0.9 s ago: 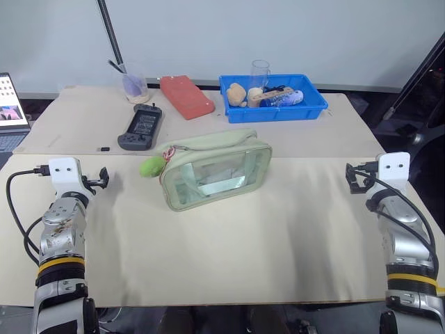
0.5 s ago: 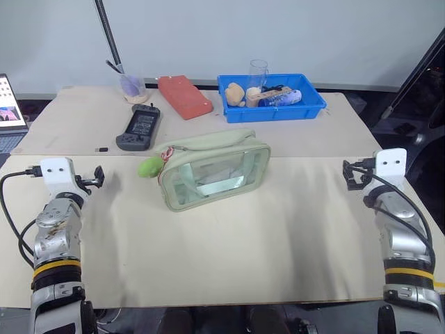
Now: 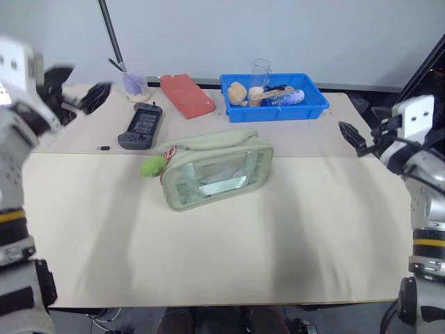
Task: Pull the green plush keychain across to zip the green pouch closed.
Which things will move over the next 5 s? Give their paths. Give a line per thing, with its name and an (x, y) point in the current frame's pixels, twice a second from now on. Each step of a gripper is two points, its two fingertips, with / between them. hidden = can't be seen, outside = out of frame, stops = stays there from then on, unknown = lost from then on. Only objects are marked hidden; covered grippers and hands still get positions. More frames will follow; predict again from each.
green zippered pouch: (215, 170) (215, 170) (222, 170) (220, 161) (223, 170) stops
green plush keychain: (154, 166) (154, 166) hidden hidden hidden hidden hidden hidden (167, 146) (186, 143) (206, 141)
left gripper: (111, 83)/(74, 67) (225, 180)/(222, 139) (203, 171)/(204, 143) (215, 160)/(215, 153) (218, 166)/(217, 160) (229, 183)/(233, 152) (220, 191)/(224, 146) (185, 176)/(177, 140) (168, 160)/(153, 132) (184, 151)/(177, 134) (200, 142)/(200, 135)
right gripper: (339, 122)/(371, 109) (268, 146)/(289, 113) (261, 162)/(282, 129) (266, 160)/(288, 127) (266, 170)/(285, 136) (268, 181)/(285, 148) (270, 184)/(283, 158) (269, 179)/(276, 166) (268, 176)/(272, 171) stops

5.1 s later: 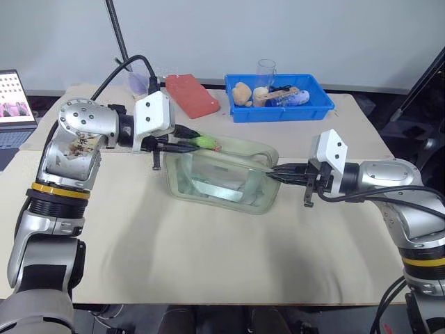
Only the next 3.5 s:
green plush keychain: (204, 143) (195, 141) (195, 145) (198, 144) (199, 143) (197, 133) (286, 126) (305, 162)
left gripper: (200, 148)/(201, 136) (180, 158)/(175, 126) (179, 167)/(172, 154) (182, 165)/(177, 159) (183, 166)/(178, 160) (184, 166)/(179, 161) (182, 162)/(177, 157) (184, 162)/(179, 157)
right gripper: (266, 174)/(270, 168) (265, 175)/(269, 170) (268, 176)/(273, 166) (268, 176)/(279, 148) (224, 160)/(232, 141) (188, 137)/(195, 129) (277, 125)/(284, 120) (298, 161)/(305, 157)

